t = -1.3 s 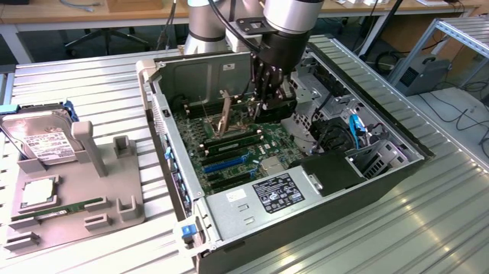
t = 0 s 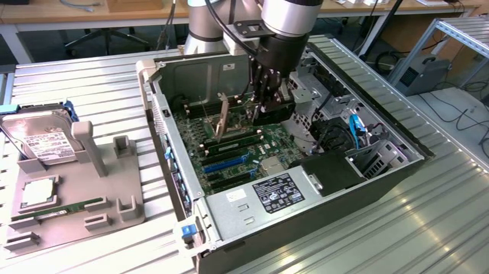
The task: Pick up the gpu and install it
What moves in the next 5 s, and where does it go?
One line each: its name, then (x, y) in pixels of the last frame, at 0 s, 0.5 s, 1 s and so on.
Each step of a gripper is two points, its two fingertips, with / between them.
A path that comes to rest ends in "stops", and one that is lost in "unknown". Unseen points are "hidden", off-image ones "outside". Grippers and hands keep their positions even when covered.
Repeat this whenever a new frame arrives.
graphics card with metal bracket: (257, 117) (256, 118) (256, 119) (256, 119) (254, 121) (252, 123) (251, 124) (250, 125) stops
gripper: (257, 110)/(260, 117) (256, 111)/(260, 118) (256, 112)/(260, 119) (256, 113)/(259, 120) (255, 114)/(258, 121) (254, 115)/(257, 122) (251, 118)/(254, 124) (250, 119)/(253, 126) stops

